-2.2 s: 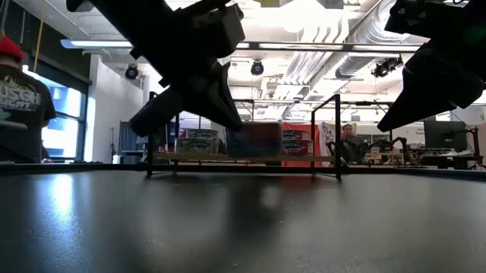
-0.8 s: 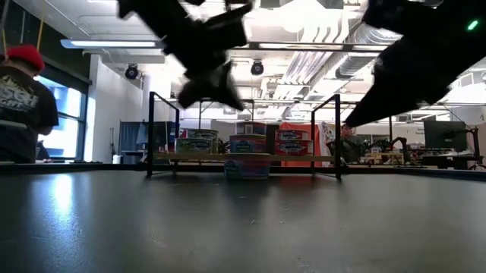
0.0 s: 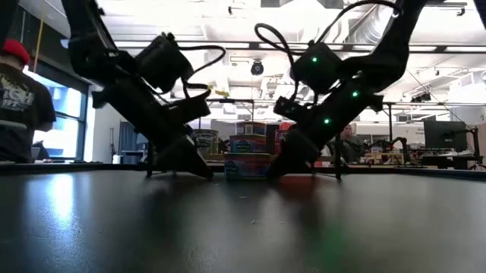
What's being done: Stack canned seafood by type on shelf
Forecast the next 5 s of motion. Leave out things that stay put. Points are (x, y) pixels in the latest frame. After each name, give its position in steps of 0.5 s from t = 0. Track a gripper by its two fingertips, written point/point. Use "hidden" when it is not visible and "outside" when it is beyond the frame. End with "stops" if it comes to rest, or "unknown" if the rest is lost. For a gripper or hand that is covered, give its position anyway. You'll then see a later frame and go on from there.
blue and red seafood can: (247, 167) (246, 165) (234, 149) (233, 156) (245, 156) (241, 155) (243, 154) (244, 153) (249, 117) (242, 110) (242, 116)
left gripper: (210, 178)/(213, 175) (225, 173)/(227, 170) (222, 169)/(226, 165) (230, 137)/(234, 134) (223, 125)/(227, 121) (214, 150)/(219, 146) (212, 139)/(217, 134) (211, 127)/(215, 123) (173, 121)/(177, 117) (161, 125)/(165, 121) (161, 126)/(165, 122)
right gripper: (269, 178)/(267, 174) (257, 180)/(254, 176) (250, 159)/(246, 155) (236, 139)/(233, 135) (245, 146)/(241, 141) (264, 134)/(251, 124) (260, 142)/(249, 127) (257, 149)/(246, 130) (261, 116)/(254, 98) (253, 110)/(249, 93) (252, 120)/(249, 101)

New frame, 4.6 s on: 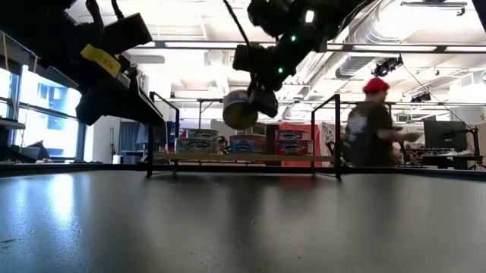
blue and red seafood can: (240, 110) (242, 117) (245, 121) (247, 121) (248, 123) stops
red tuna can: hidden hidden hidden hidden hidden hidden hidden hidden hidden (348, 177) (327, 176)
left gripper: (160, 127)/(165, 123) (161, 126)/(165, 122) (161, 126)/(166, 122) (161, 126)/(166, 122) (161, 126)/(166, 122) (162, 126)/(166, 122) (168, 118)/(173, 113) (180, 109)/(185, 104) (181, 110)/(185, 105) (187, 113)/(192, 108) (215, 126)/(220, 121)
right gripper: (251, 111)/(248, 93) (252, 123)/(249, 103) (259, 129)/(254, 107) (264, 129)/(257, 105) (272, 123)/(264, 105) (292, 109)/(278, 102) (465, 85)/(460, 80) outside outside (341, 156)/(333, 149) (347, 162)/(327, 151)

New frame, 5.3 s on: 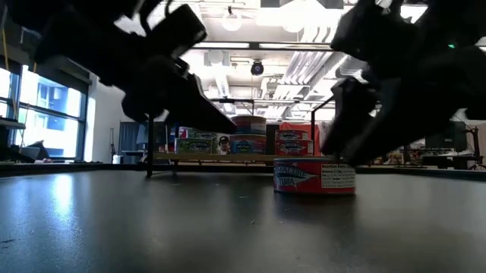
red tuna can: (314, 176) (301, 174) (289, 172) (276, 171) (283, 164) (286, 161) (282, 166) (277, 171) stops
left gripper: (232, 134)/(237, 129) (226, 131)/(231, 125) (220, 128)/(225, 122) (214, 124)/(219, 118) (213, 121)/(218, 115) (214, 126)/(220, 120) (221, 142)/(226, 136) (227, 158)/(232, 153) (236, 166)/(240, 161) (244, 173)/(248, 170) (251, 177)/(255, 174)
right gripper: (350, 165)/(323, 152) (326, 168)/(307, 154) (302, 172)/(292, 156) (279, 176)/(276, 159) (287, 165)/(284, 156) (295, 161)/(292, 156) (305, 166)/(301, 162) (314, 171)/(311, 168) (313, 174)/(309, 171) (311, 177)/(306, 173) (312, 180)/(308, 176)

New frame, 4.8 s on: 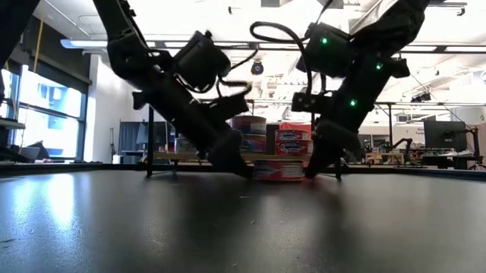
red tuna can: (279, 171) (283, 171) (287, 171) (288, 171) (288, 168) (268, 156) (262, 154) (262, 154) (260, 154) (260, 154) (275, 135)
left gripper: (249, 178)/(253, 174) (254, 176)/(257, 173) (258, 174)/(261, 171) (259, 177)/(262, 174) (258, 179)/(262, 175) (239, 173)/(242, 169) (231, 163)/(234, 159) (230, 155)/(234, 151) (233, 147)/(237, 143) (236, 135)/(240, 131) (220, 132)/(224, 128)
right gripper: (310, 179)/(305, 175) (316, 180)/(311, 177) (322, 182)/(317, 178) (315, 178)/(310, 173) (316, 172)/(311, 168) (300, 154)/(291, 144) (298, 152)/(288, 144) (292, 148)/(285, 143) (279, 143)/(274, 138) (267, 141)/(265, 134) (282, 131)/(283, 117)

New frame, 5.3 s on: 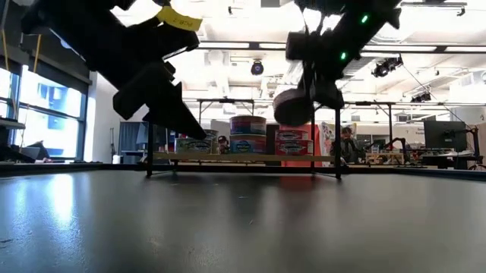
red tuna can: (293, 108) (294, 125) (293, 133) (293, 133) (293, 133) (293, 133) (293, 133) (293, 133) (293, 133) (293, 133) hidden
green seafood can: hidden hidden hidden hidden hidden hidden (176, 170) (185, 170) (200, 169) (214, 169) (215, 163)
left gripper: (202, 140)/(207, 136) (207, 137)/(211, 132) (207, 137)/(211, 132) (207, 135)/(212, 130) outside outside (134, 138)/(140, 133) (153, 145)/(158, 140) (183, 157)/(188, 152) (214, 168)/(219, 164) (217, 155)/(222, 150)
right gripper: (302, 108)/(300, 91) (304, 132)/(299, 112) (301, 115)/(298, 93) (286, 111)/(283, 107) (263, 115)/(259, 109) (243, 119)/(239, 113) (237, 125)/(233, 118) (242, 128)/(241, 117) (255, 130)/(260, 112) (267, 132)/(279, 107) (255, 138)/(263, 113)

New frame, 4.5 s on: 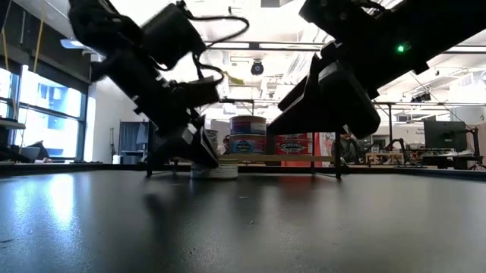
green seafood can: (214, 169) (215, 163) (217, 157) (218, 151) (219, 150) (217, 149) (217, 151) (197, 145) (195, 110) (191, 122) (192, 125)
left gripper: (214, 168)/(219, 164) (217, 155)/(222, 150) (220, 141)/(225, 136) (220, 125)/(225, 119) (210, 95)/(215, 89) (193, 132)/(200, 117) (205, 158)/(202, 141) (191, 151)/(190, 130) (190, 121)/(187, 105) (187, 129)/(186, 112) (186, 132)/(186, 115)
right gripper: (267, 132)/(279, 107) (255, 138)/(263, 113) (242, 144)/(247, 120) (230, 151)/(232, 127) (217, 160)/(223, 139) (210, 159)/(219, 140) (213, 159)/(220, 140) (253, 163)/(262, 142) (299, 179)/(300, 159) (298, 174)/(298, 156) (297, 174)/(298, 156)

